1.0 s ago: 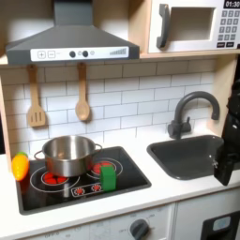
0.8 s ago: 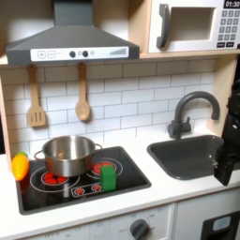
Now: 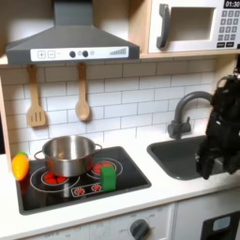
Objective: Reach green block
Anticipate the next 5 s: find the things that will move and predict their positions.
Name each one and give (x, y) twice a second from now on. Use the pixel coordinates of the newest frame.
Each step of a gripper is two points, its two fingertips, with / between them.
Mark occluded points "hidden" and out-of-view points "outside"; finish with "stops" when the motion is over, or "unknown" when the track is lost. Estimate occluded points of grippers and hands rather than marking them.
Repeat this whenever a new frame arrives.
gripper: (205, 176)/(226, 171) (185, 170)/(207, 165) (167, 165)/(188, 160) (148, 164)/(169, 160) (132, 161)/(152, 156) (122, 161)/(141, 156) (109, 161)/(129, 157) (103, 165)/(123, 161) (99, 170)/(119, 166) (98, 173)/(118, 168) (96, 178)/(116, 173)

